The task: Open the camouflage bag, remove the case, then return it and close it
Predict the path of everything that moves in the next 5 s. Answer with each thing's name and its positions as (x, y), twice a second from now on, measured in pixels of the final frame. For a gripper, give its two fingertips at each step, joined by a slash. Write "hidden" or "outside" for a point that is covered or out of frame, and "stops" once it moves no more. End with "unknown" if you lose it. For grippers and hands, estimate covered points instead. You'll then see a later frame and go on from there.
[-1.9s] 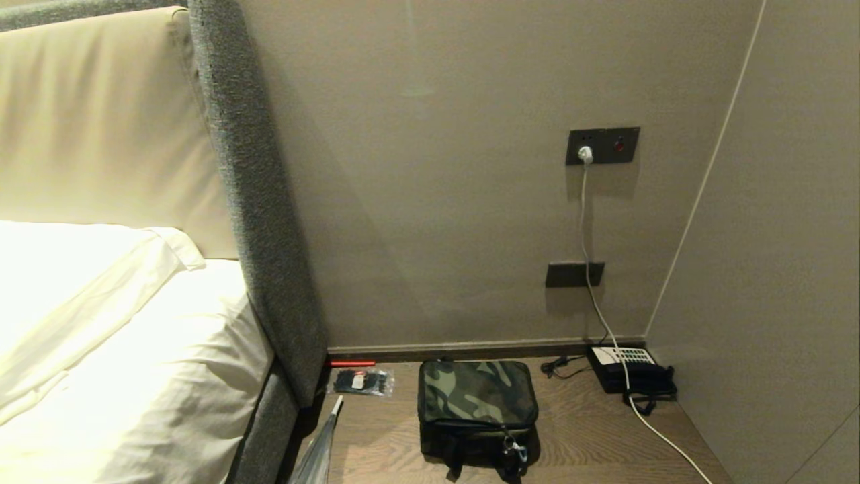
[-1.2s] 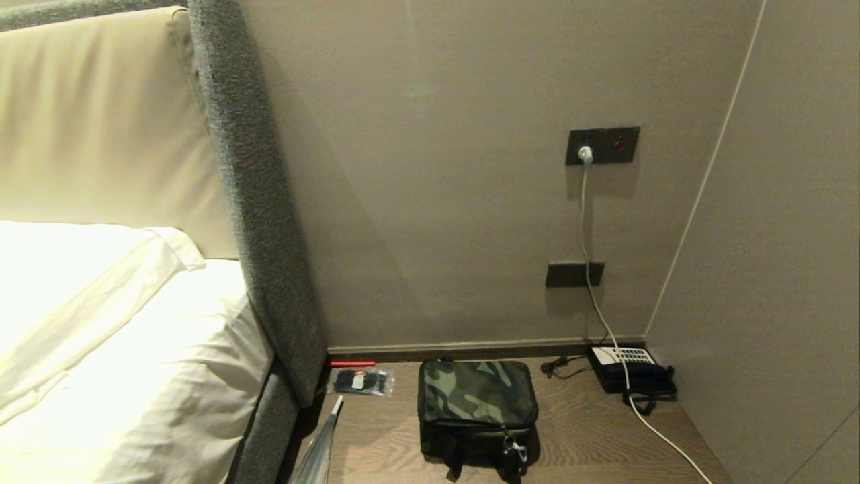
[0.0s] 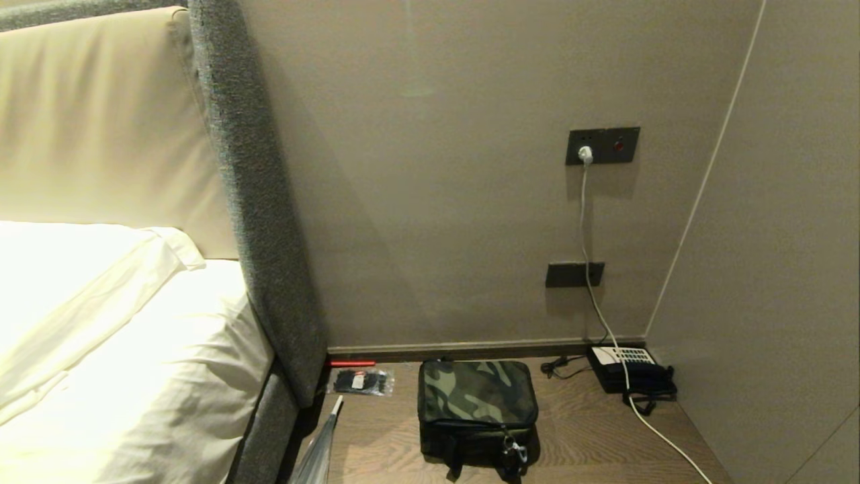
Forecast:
camouflage bag: (478, 413) (477, 404) (478, 389) (478, 368) (479, 348) (480, 330) (482, 311) (485, 291) (488, 273) (491, 261) (495, 249)

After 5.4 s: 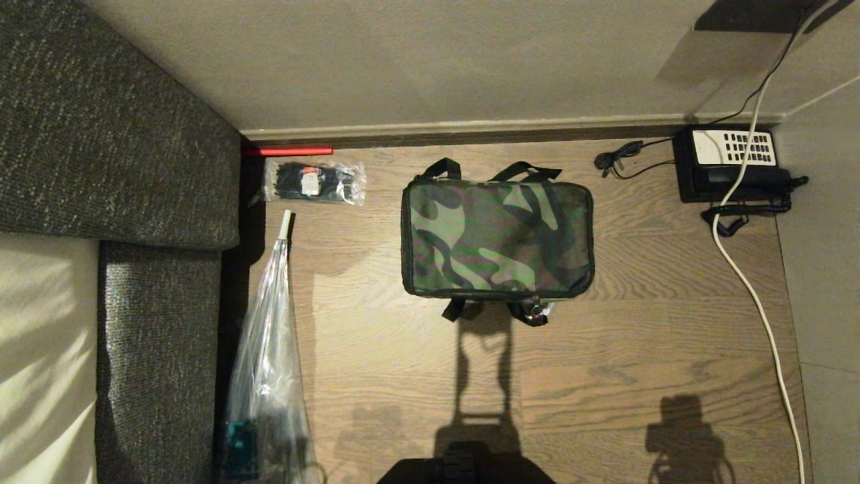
robot's right gripper: outside outside outside (714, 355)/(715, 355) (580, 355)/(581, 355) (544, 346)/(568, 338) (530, 341)/(569, 332) (508, 321)/(550, 312) (507, 327)/(551, 317) (516, 318)/(561, 306) (527, 315)/(554, 308)

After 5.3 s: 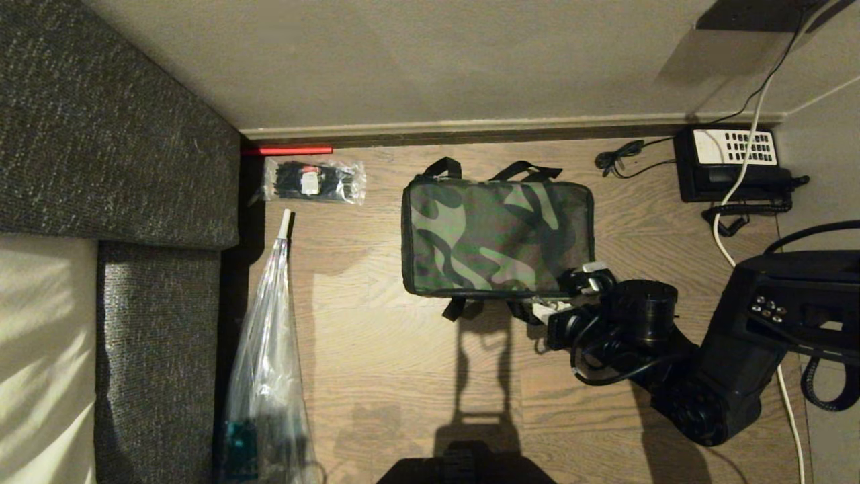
robot's right gripper: (535, 316)/(547, 312) (541, 319)/(553, 315) (551, 317)/(563, 312) (568, 310)/(580, 305) (590, 304)/(592, 304) (603, 303)/(605, 302) (615, 300)/(617, 299) (614, 284)/(616, 283) (604, 272)/(606, 272) (602, 268)/(604, 267) (604, 257)/(606, 257)

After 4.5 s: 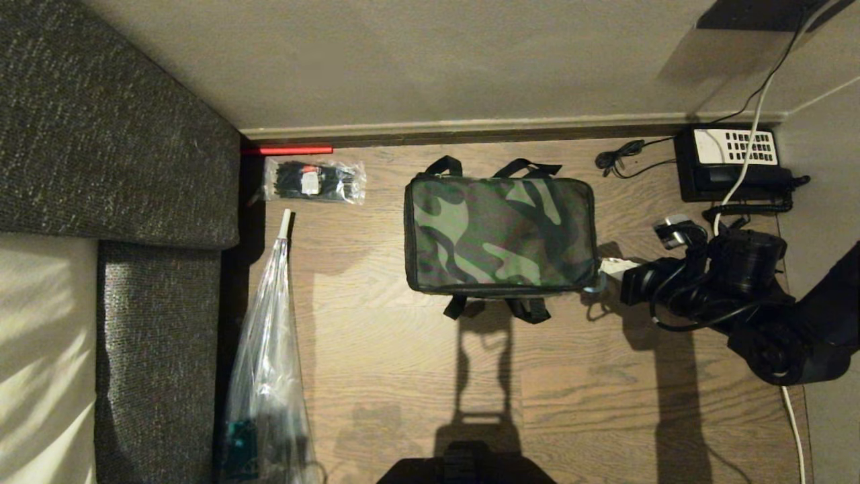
robot's right gripper: (602, 267)/(604, 267) (604, 257)/(606, 256) (602, 244)/(604, 243) (601, 230)/(603, 229) (601, 220)/(603, 220) (600, 208)/(602, 208) (599, 203)/(601, 203) (598, 199)/(600, 199) (597, 189)/(599, 189) (595, 181)/(597, 181) (586, 187)/(601, 187)

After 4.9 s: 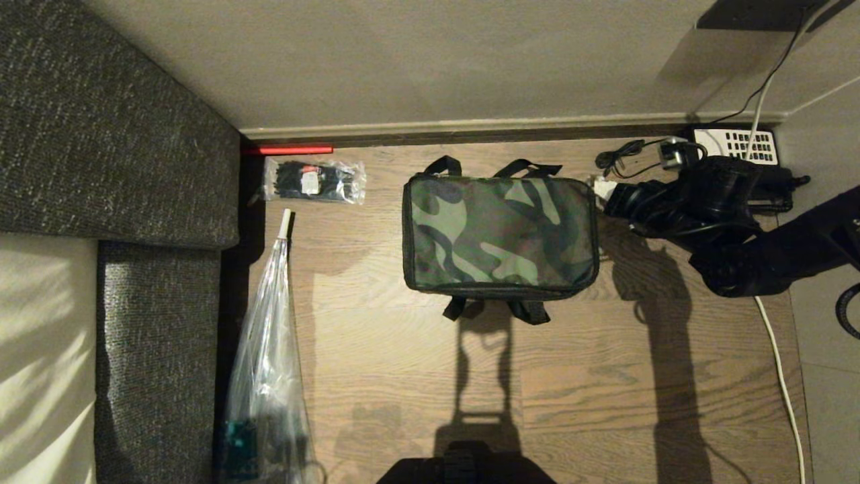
robot's right gripper: (587, 185)/(599, 186) (592, 213)/(619, 210) (624, 215)/(655, 209) (611, 229)/(636, 246) (573, 242)/(599, 268) (557, 246)/(585, 271) (556, 244)/(587, 268) (559, 243)/(585, 265) (571, 253)/(573, 255) (572, 243)/(573, 244) (575, 213)/(575, 214)

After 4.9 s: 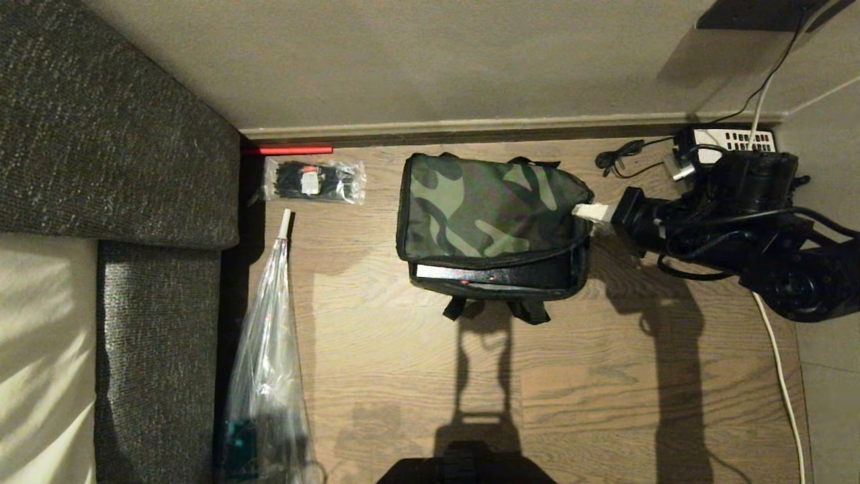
camouflage bag: (494, 230) (496, 230) (497, 229) (498, 224) (498, 217) (499, 210) (500, 194) (501, 183) stops
robot's right gripper: (574, 216)/(575, 217) (576, 195)/(576, 196) (583, 166)/(584, 168) (589, 141)/(590, 142) (592, 133)/(592, 135) (590, 118)/(594, 141) (600, 89)/(604, 131) (609, 80)/(612, 131) (622, 170)/(622, 178) (700, 332)/(701, 332) outside

